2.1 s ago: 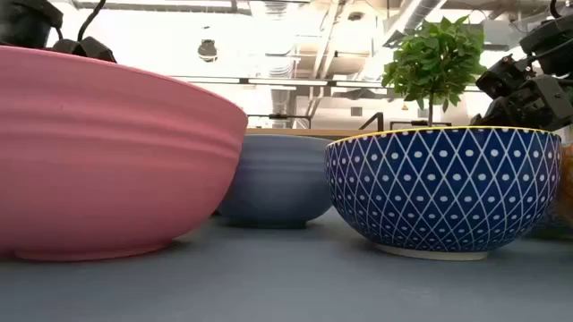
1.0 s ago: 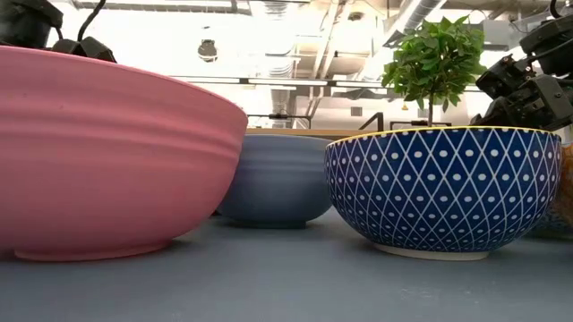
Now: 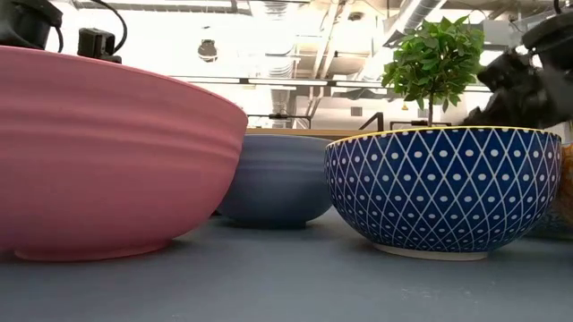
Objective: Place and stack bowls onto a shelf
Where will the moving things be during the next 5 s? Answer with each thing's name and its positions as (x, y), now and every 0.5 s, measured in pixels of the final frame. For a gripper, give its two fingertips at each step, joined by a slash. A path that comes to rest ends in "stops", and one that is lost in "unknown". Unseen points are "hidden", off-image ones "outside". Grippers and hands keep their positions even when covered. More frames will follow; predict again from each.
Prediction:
red patterned bowl: hidden hidden hidden hidden hidden hidden hidden (367, 81) (330, 67) (328, 104) (328, 113)
robot's left gripper: (150, 135)/(156, 99) (152, 135)/(160, 101) (153, 131)/(162, 99) (158, 8)/outside (142, 18)/outside (134, 33)/outside (130, 41)/(140, 8) (126, 46)/(138, 15) (126, 47)/(138, 15) stops
robot's right gripper: (445, 131)/(438, 137) (440, 64)/(433, 80) (432, 68)/(429, 85) outside (402, 95)/(409, 109) (416, 187)/(426, 192) (420, 195)/(421, 195) (366, 65)/(367, 66) (342, 86)/(344, 87) (344, 123)/(346, 123) (340, 123)/(345, 125)

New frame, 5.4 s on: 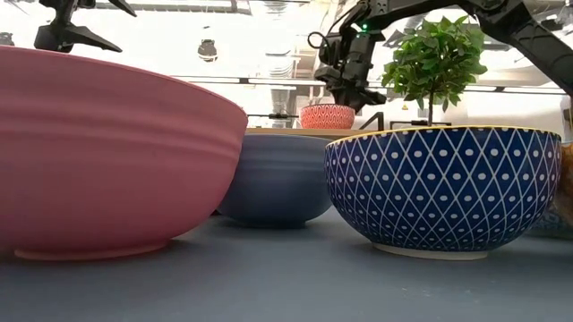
light blue patterned bowl: (548, 197) (548, 197) (548, 197) (548, 197) (526, 176) (500, 150) (411, 71) (354, 39) (332, 68) (327, 88) (332, 96)
robot's left gripper: (123, 50)/(136, 19) (123, 49)/(135, 18) (121, 51)/(134, 20) (118, 55)/(131, 24) (115, 58)/(129, 28) (115, 58)/(130, 29) (116, 58)/(130, 29) (115, 59)/(130, 29) (113, 61)/(128, 32) stops
robot's right gripper: (339, 120)/(346, 123) (348, 48)/(355, 56) outside/(450, 1) (513, 128)/(543, 137) (565, 187)/outside outside (415, 93)/(417, 94) (367, 56)/(369, 57) (345, 84)/(346, 85) (341, 105)/(342, 106) (349, 110)/(350, 111)

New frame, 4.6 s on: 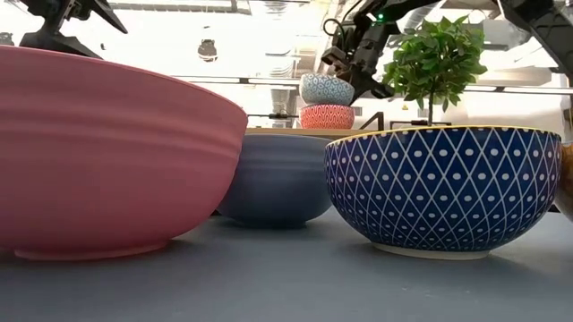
light blue patterned bowl: (327, 91) (333, 98) (331, 100) (329, 103) (325, 111) stops
robot's right gripper: (342, 107)/(343, 108) (350, 110)/(351, 111) (346, 110)/(347, 111) (343, 107)/(347, 110) (336, 104)/(344, 109) (334, 97)/(342, 103) (328, 86)/(334, 90) (324, 93)/(328, 96) (323, 93)/(328, 96) (311, 95)/(315, 98) (314, 93)/(317, 93)

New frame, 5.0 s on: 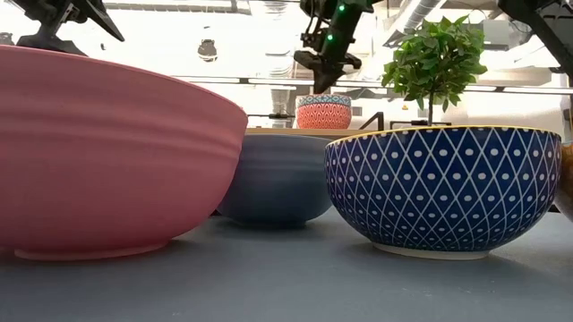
robot's left gripper: (106, 69)/(123, 43) (106, 69)/(123, 42) (106, 69)/(123, 42) (105, 69)/(122, 42) (106, 69)/(123, 42) (106, 69)/(123, 42) (106, 69)/(124, 43) (107, 68)/(125, 42) (108, 68)/(124, 43) (106, 68)/(122, 41) (96, 73)/(112, 45)
robot's right gripper: (314, 93)/(317, 93) (314, 100)/(317, 100) (314, 99)/(316, 99) (337, 64)/(340, 65) (343, 79)/(346, 81) (343, 93)/(346, 95) (342, 79)/(344, 81) (387, 56)/(389, 61) (485, 43)/(488, 65) (426, 103)/(427, 124) (435, 173)/(435, 189)

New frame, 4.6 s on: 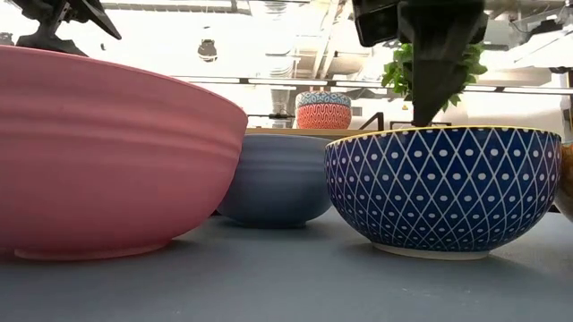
navy patterned bowl with yellow rim: (443, 191) (441, 188) (440, 184) (414, 51) (352, 41) (327, 68) (326, 89) (329, 91) (326, 97) (319, 94) (320, 92)
robot's right gripper: (421, 108)/(421, 128) (436, 183)/(439, 195) (435, 188)/(435, 189) (419, 86)/(420, 88) (368, 48)/(370, 48) (337, 85)/(338, 86) (339, 97)/(340, 98) (345, 99)/(346, 100) (339, 96)/(344, 99) (326, 80)/(331, 84) (331, 83)/(337, 87)

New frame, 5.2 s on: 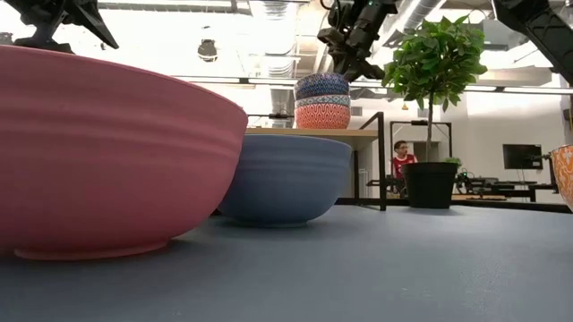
robot's right gripper: (332, 87)/(338, 91) (324, 83)/(330, 87) (342, 93)/(346, 96) (350, 95)/(353, 97) (331, 81)/(331, 81) (347, 91)/(347, 91) (349, 92)/(349, 93) (344, 102)/(344, 103) (343, 99)/(343, 100) (340, 100)/(340, 100) (336, 84)/(336, 84)

